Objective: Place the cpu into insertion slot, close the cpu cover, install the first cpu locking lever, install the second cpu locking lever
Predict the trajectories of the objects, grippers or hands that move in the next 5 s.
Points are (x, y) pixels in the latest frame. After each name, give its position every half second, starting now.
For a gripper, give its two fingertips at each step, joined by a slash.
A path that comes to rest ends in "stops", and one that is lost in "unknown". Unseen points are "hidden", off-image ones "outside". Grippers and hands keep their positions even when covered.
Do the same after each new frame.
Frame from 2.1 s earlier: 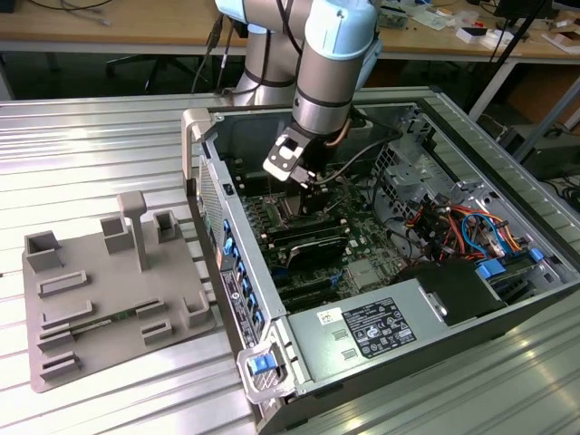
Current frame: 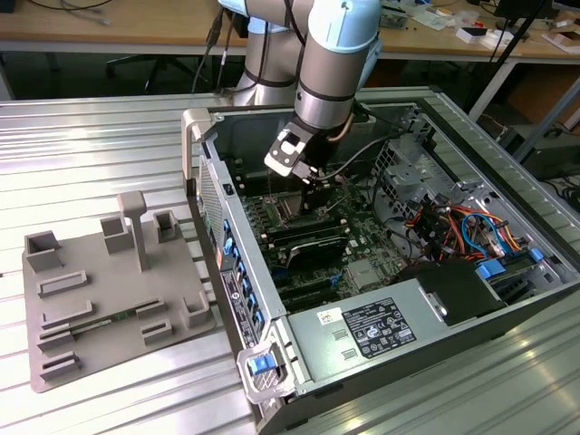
gripper: (305, 207)/(294, 185) (304, 202)/(293, 180) (302, 196)/(296, 184) (300, 187)/(300, 187) (301, 184)/(301, 184) (298, 185)/(297, 185) (298, 185)/(297, 185) (297, 185)/(297, 185) (298, 186)/(298, 185) (303, 189)/(303, 189) (313, 189)/(313, 189)

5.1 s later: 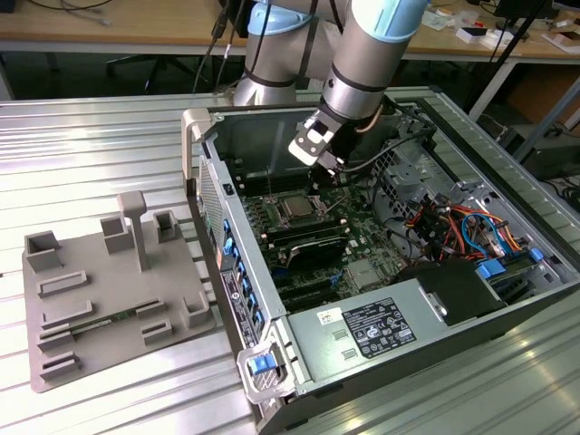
gripper: (315, 189)/(314, 189) (321, 186)/(321, 185) (329, 176)/(328, 175) (339, 172)/(339, 172) (349, 169)/(349, 169) (358, 167)/(358, 167) (357, 171)/(357, 170) (355, 174)/(355, 174) (352, 176)/(351, 176) (343, 178)/(343, 177) (336, 179)/(336, 179)

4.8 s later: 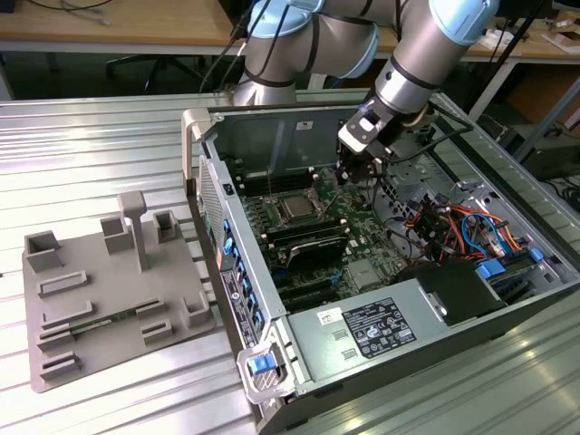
metal CPU socket cover: (325, 190) (321, 191) (317, 191) (313, 191) (308, 195) (303, 200) (299, 204) stops
gripper: (339, 179)/(339, 178) (329, 180)/(329, 180) (321, 182)/(321, 181) (317, 185)/(317, 185) (304, 191)/(303, 191) (293, 197)/(293, 197) (290, 201)/(290, 201) (290, 203)/(289, 202) (290, 203)/(290, 202) (295, 201)/(295, 201) (302, 198)/(302, 198)

